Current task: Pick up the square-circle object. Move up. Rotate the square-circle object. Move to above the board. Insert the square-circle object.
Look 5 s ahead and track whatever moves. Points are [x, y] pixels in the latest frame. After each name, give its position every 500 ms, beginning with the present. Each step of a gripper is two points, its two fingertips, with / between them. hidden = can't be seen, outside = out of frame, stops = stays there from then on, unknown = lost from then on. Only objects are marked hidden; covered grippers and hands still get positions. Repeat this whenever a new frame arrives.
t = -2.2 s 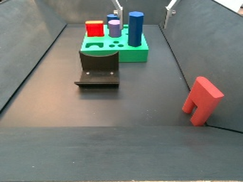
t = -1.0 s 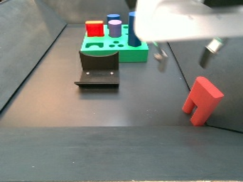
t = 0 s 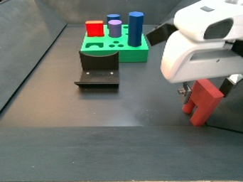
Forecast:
red square-circle peg: [202, 101] [202, 101] [203, 101] [206, 98] [211, 90] [200, 66] [177, 31] [163, 10] [160, 9] [158, 23] [154, 42]
gripper: [186, 100]/[220, 95] [192, 101]/[213, 97] [194, 100]/[209, 97] [197, 102]/[212, 99] [201, 92]/[217, 89] [192, 69]/[209, 67] [168, 25]/[184, 25] outside outside [150, 17]/[164, 17] [147, 40]/[160, 40]

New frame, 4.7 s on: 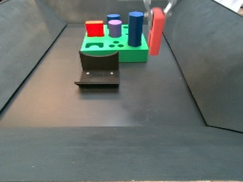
red square-circle peg: [156, 32] [153, 49] [151, 60] stops
gripper: [148, 29]/[162, 28] [145, 48]/[158, 48] [144, 58]/[156, 57] [136, 57]/[163, 57] [137, 41]/[167, 41] [139, 35]/[169, 37] [140, 33]/[169, 40] [143, 31]/[166, 42] [147, 30]/[162, 43] [151, 30]/[158, 43] [150, 41]/[156, 55]

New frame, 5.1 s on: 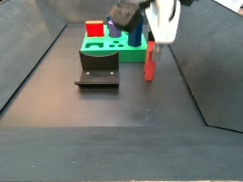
red square-circle peg: [151, 60] [151, 61] [159, 49] [169, 32] [178, 13] [187, 0] hidden hidden hidden hidden hidden
gripper: [150, 44]/[155, 59] [150, 57]/[152, 63] [158, 46]/[160, 52] [166, 29]/[169, 35] [176, 6]/[181, 11] outside outside outside outside stops

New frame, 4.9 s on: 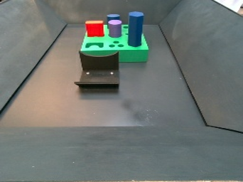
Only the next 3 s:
red square-circle peg: hidden hidden hidden [133, 1] [133, 11] [131, 16] [130, 20]
gripper: outside outside outside [128, 1]/[137, 0] [128, 11]/[137, 10] [126, 14]/[135, 13] [125, 20]/[133, 19]

